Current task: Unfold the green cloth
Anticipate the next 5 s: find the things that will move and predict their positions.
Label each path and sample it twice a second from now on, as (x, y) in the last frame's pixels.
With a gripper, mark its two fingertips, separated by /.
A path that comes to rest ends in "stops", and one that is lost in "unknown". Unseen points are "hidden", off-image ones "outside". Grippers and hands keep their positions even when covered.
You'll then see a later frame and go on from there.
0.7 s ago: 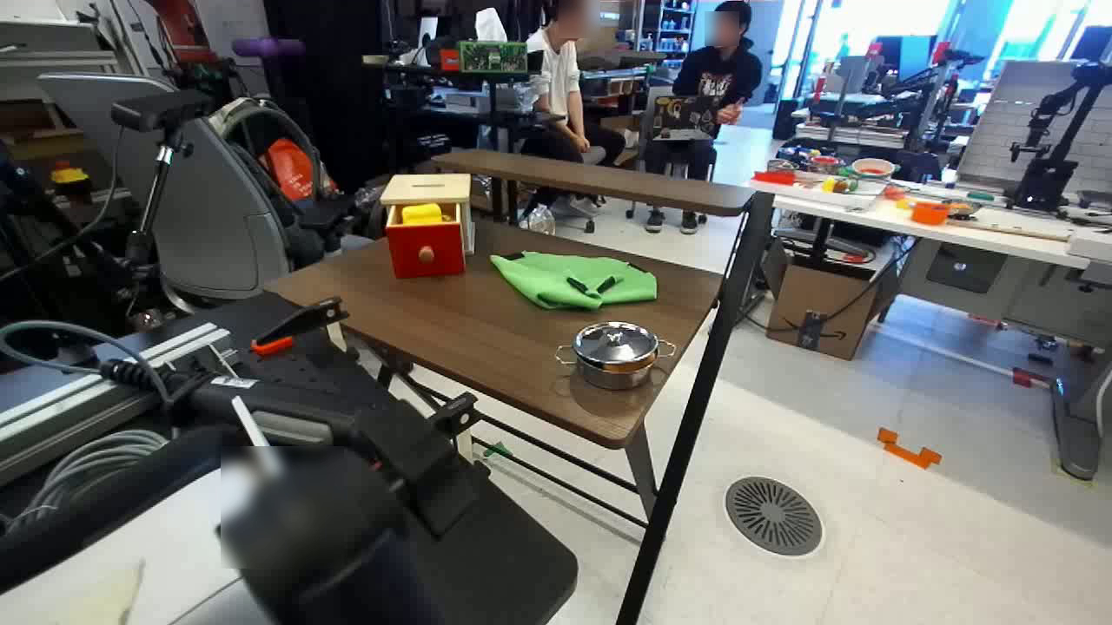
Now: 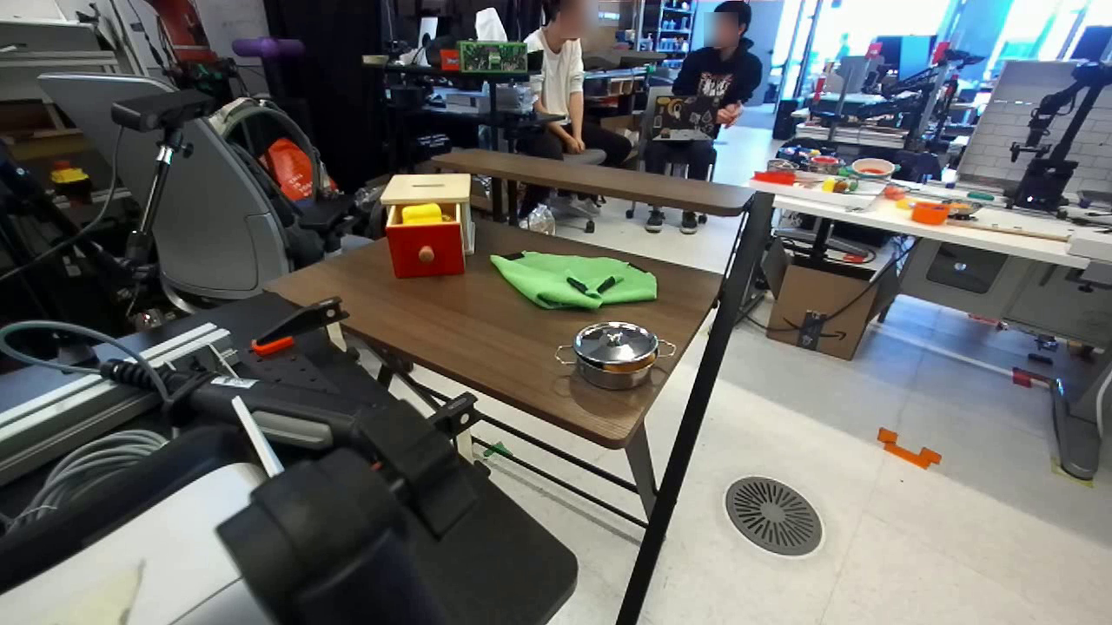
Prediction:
gripper: outside outside (575, 60)/(503, 76) (576, 52)/(504, 69) (560, 107)/(485, 105) (576, 183)/(502, 170) (597, 228)/(529, 225) (604, 235)/(541, 238) (606, 245)/(547, 253) (599, 262)/(543, 270) (604, 263)/(550, 273)

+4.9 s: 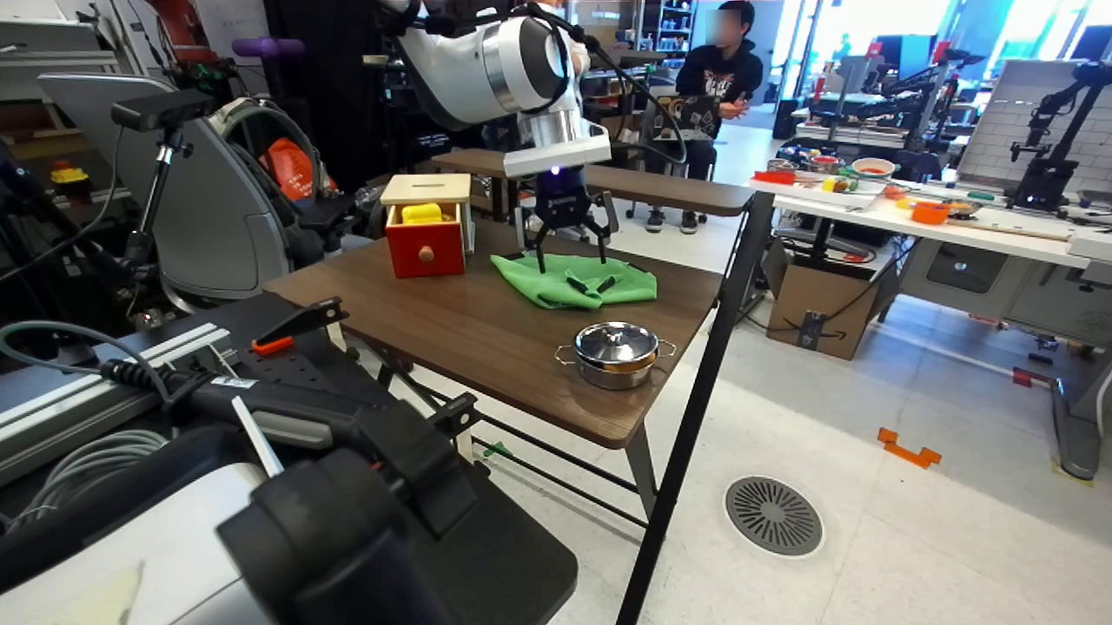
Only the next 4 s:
green cloth: (575, 279) (575, 279) (575, 279) (575, 279) (572, 278) (560, 280) (546, 283) (532, 290) (523, 297)
gripper: (603, 263)/(548, 272) (600, 270)/(562, 277) (589, 281)/(583, 282) (589, 277)/(587, 278) (564, 249)/(563, 249) (497, 224)/(495, 224) (457, 247)/(455, 246) (426, 277)/(424, 277) (420, 313)/(399, 306)

